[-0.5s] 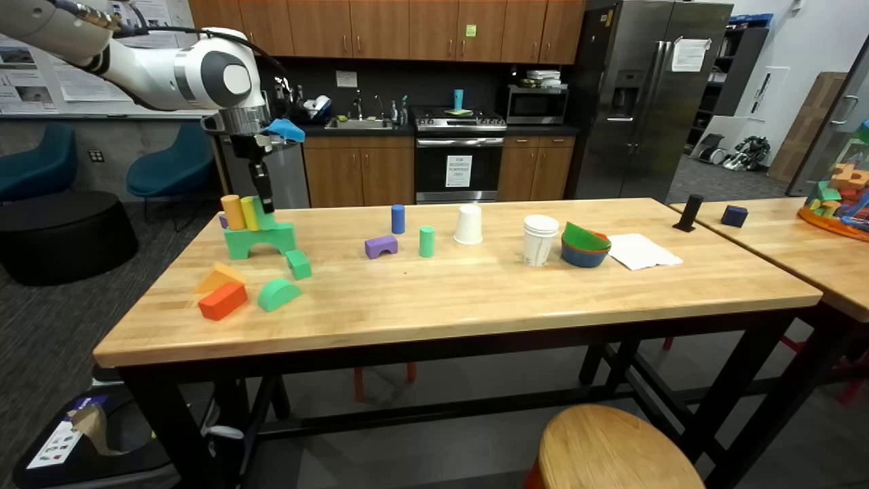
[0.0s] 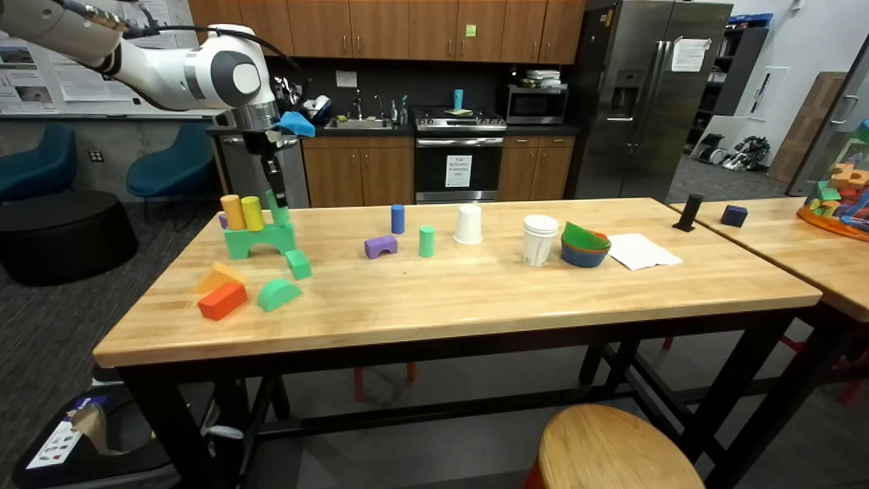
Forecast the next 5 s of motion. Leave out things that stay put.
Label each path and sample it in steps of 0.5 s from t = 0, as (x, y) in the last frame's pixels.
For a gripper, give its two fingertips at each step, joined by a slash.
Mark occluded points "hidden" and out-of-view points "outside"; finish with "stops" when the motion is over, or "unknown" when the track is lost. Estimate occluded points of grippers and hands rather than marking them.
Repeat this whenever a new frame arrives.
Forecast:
gripper: (281, 201)/(284, 207) (282, 202)/(285, 208) (283, 201)/(286, 207) (284, 203)/(287, 209) (284, 206)/(287, 212) (283, 206)/(286, 212) (280, 201)/(285, 212) (280, 199)/(286, 212) (274, 172)/(281, 185) (270, 132)/(277, 146) (315, 147)/(309, 168)

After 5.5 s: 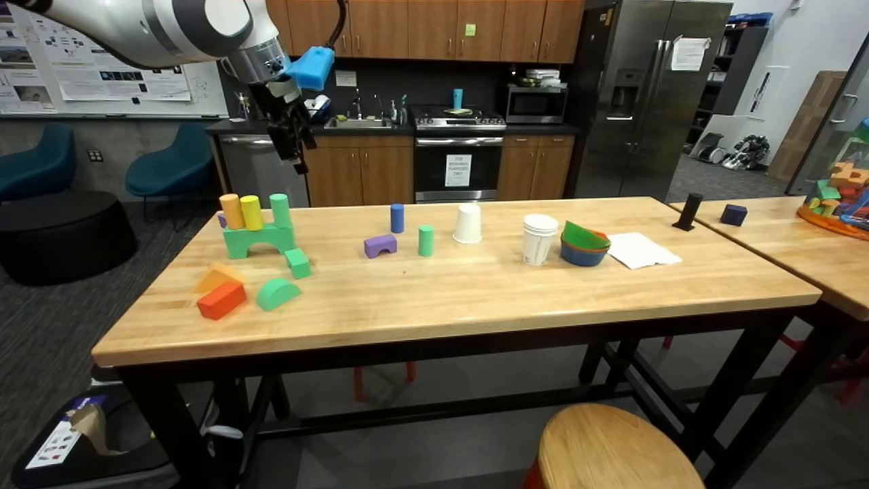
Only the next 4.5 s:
gripper: (314, 152)/(307, 175) (306, 158)/(285, 181) (309, 158)/(277, 179) (308, 160)/(274, 178) (326, 166)/(285, 177) (336, 175)/(294, 180) (333, 190)/(290, 196) (316, 216)/(269, 219) (309, 215)/(261, 216) (290, 221)/(237, 219)

